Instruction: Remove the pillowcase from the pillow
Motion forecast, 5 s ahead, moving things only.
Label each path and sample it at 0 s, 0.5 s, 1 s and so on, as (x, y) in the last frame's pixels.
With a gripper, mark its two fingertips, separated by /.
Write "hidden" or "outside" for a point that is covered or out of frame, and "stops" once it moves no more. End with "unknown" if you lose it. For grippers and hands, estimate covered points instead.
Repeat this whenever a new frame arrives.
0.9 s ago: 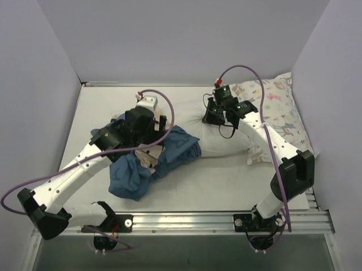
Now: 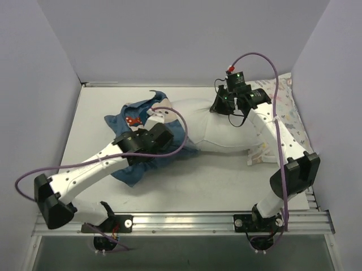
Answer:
white pillow: (205, 126) (203, 126) (194, 137) (194, 154) (197, 150) (195, 142) (206, 136) (202, 128) (183, 136) (166, 138) (158, 140)
blue patterned pillowcase: (148, 137) (143, 127) (136, 127) (136, 126) (137, 125) (135, 133) (118, 140) (110, 139) (116, 141) stops
robot's left gripper: (146, 147)/(146, 147) (97, 134)/(97, 134) (104, 136)/(104, 136) (112, 140)/(112, 140) (110, 134)/(110, 134) (97, 123)/(97, 123) (77, 126)/(77, 126) (74, 117)/(74, 117) (101, 131)/(112, 123) (103, 112)/(123, 106) (112, 131)/(132, 129)
robot's right gripper: (211, 110)/(212, 110) (219, 103)/(219, 103) (204, 114)/(213, 114) (161, 156)/(175, 138) (168, 145)/(169, 144) (183, 125)/(184, 124) (219, 116)/(220, 116) (202, 97)/(204, 96) (174, 107)/(176, 107) (168, 104)/(188, 103) (203, 136)/(223, 136)

